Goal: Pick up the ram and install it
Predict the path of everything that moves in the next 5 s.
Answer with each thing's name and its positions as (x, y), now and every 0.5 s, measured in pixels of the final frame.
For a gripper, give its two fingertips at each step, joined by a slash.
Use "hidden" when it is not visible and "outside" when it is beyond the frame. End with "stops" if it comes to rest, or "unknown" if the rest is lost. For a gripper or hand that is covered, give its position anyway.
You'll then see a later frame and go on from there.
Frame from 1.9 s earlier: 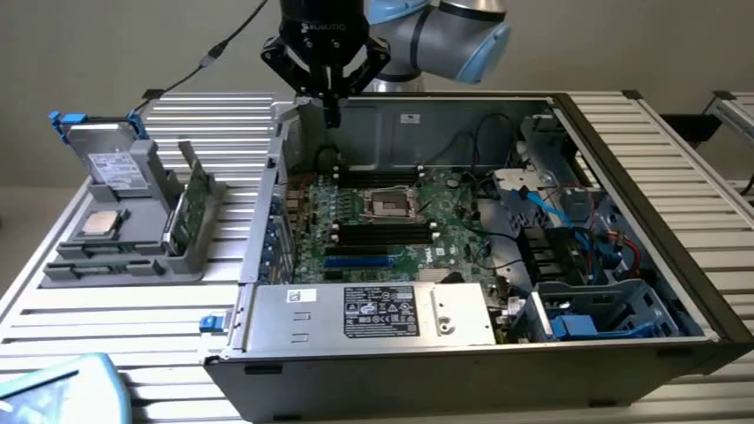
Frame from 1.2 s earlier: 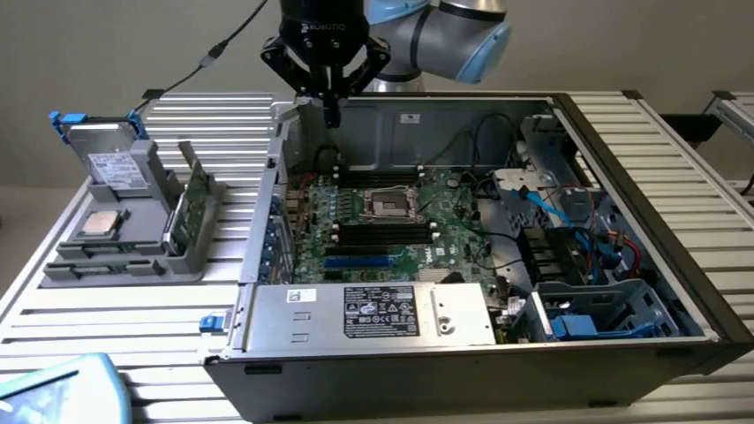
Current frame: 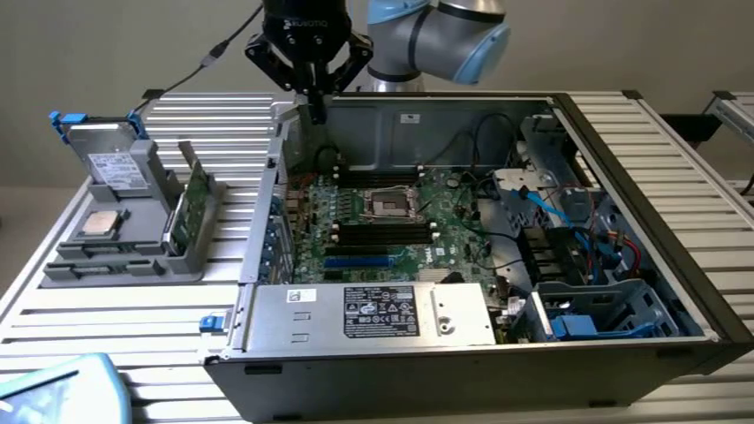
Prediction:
gripper: (318, 118)/(317, 118) (299, 117)/(299, 117) (280, 118)/(279, 118) (260, 121)/(259, 121) (236, 121)/(236, 121) (213, 121)/(212, 120) (193, 121)/(192, 121) (179, 121)/(178, 121) (168, 122)/(168, 121) (158, 122)/(157, 122) (147, 123)/(147, 123)

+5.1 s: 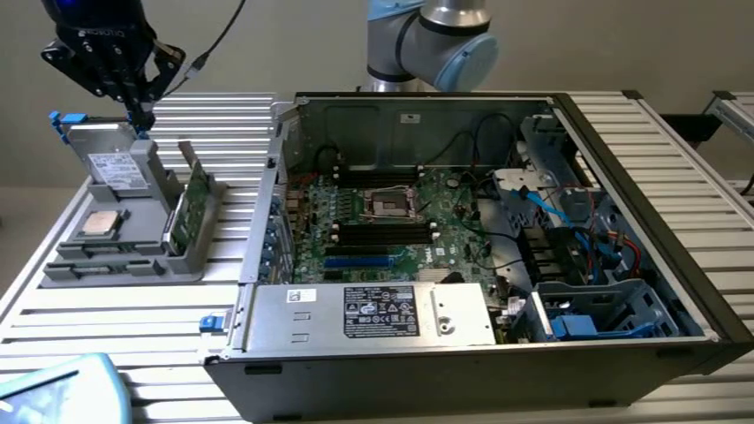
gripper: (145, 124)/(145, 124) (135, 125)/(134, 125) (126, 125)/(125, 125) (114, 126)/(113, 126) (101, 129)/(100, 129) (87, 134)/(86, 134) (73, 141)/(72, 141) stops

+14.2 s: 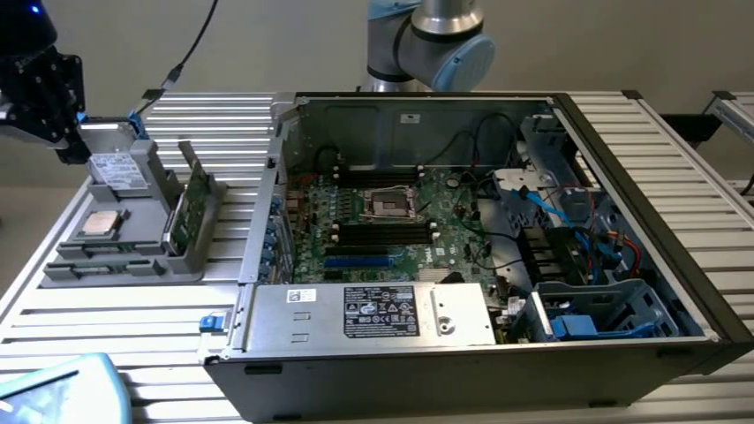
gripper: (78, 157)/(78, 158) (82, 152)/(73, 164) (78, 153)/(66, 168) (72, 158)/(60, 173) (73, 164)/(61, 180) (75, 172)/(63, 188) (76, 181)/(64, 198) (77, 191)/(65, 208) (80, 201)/(69, 217) (87, 206)/(76, 223) (91, 211)/(81, 228)

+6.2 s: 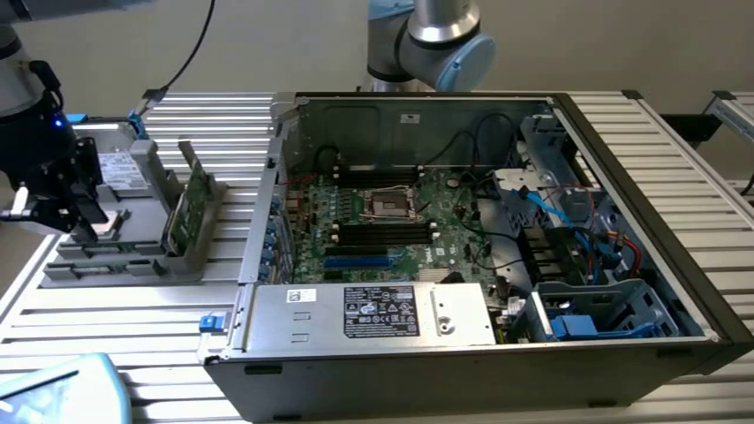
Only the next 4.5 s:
gripper: (97, 222)/(87, 239) (97, 226)/(87, 242) (99, 230)/(89, 246) (101, 234)/(92, 251) (104, 239)/(95, 255) (106, 243)/(97, 259) (107, 247)/(99, 264) (109, 251)/(102, 268) (112, 255)/(105, 272) (115, 259)/(108, 275)

